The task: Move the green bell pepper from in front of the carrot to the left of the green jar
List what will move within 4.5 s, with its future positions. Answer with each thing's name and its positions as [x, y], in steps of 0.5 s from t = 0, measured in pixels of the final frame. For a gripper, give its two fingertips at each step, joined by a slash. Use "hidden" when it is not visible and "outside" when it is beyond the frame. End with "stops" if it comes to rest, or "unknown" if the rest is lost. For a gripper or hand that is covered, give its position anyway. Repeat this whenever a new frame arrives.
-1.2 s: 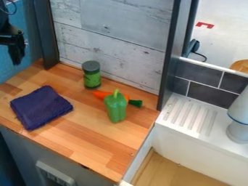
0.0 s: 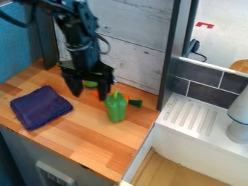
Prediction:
green bell pepper: [115, 107] [115, 107] [115, 107] [109, 105] [99, 101] [89, 97] [79, 87] [71, 69] [71, 64] [75, 66]
black robot gripper: [77, 97]/[103, 101] [90, 89]/[115, 93] [98, 92]/[121, 96] [95, 94]/[115, 97] [88, 90]/[102, 92] [80, 87]/[89, 88] [71, 77]/[77, 77] [64, 60]/[69, 60] [65, 55]/[70, 55] [70, 57]/[75, 57]

